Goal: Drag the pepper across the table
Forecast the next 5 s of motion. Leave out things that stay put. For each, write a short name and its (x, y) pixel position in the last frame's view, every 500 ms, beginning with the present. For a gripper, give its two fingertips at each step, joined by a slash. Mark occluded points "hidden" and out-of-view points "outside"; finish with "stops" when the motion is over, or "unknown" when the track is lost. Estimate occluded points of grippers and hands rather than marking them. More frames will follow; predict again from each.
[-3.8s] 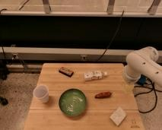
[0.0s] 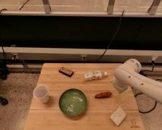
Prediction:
robot's right gripper: (121, 100)/(109, 84) (120, 101)/(107, 86) (119, 101)/(106, 87) (118, 102)/(104, 89) (117, 103)/(103, 90) (116, 104)/(102, 92) (115, 105)/(101, 93) (115, 106)/(100, 94) (114, 107)/(100, 95) (113, 104)/(100, 92) (113, 104)/(101, 92)

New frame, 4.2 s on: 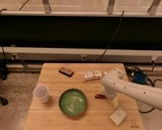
robot's right gripper: (114, 106)/(100, 94) (113, 104)/(100, 92) (112, 102)/(103, 92) (109, 96)/(107, 93) (108, 94)/(107, 93) (108, 92)/(107, 92) (107, 91)/(106, 91) (107, 91)/(106, 90) stops

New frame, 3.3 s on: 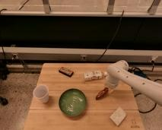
red pepper: (102, 94) (102, 93) (102, 93) (103, 92) (103, 92) (103, 92) (104, 90) (106, 88) (108, 86) (111, 82) (113, 80)
robot's right gripper: (107, 91)/(106, 90) (107, 91)/(107, 90) (107, 90)/(107, 89) (107, 90)/(107, 89) (107, 90)/(107, 89) (108, 89)/(107, 89) (110, 87)/(109, 87) (111, 86)/(111, 86) (114, 84)/(114, 84) (117, 80)/(116, 80) (119, 78)/(118, 78)

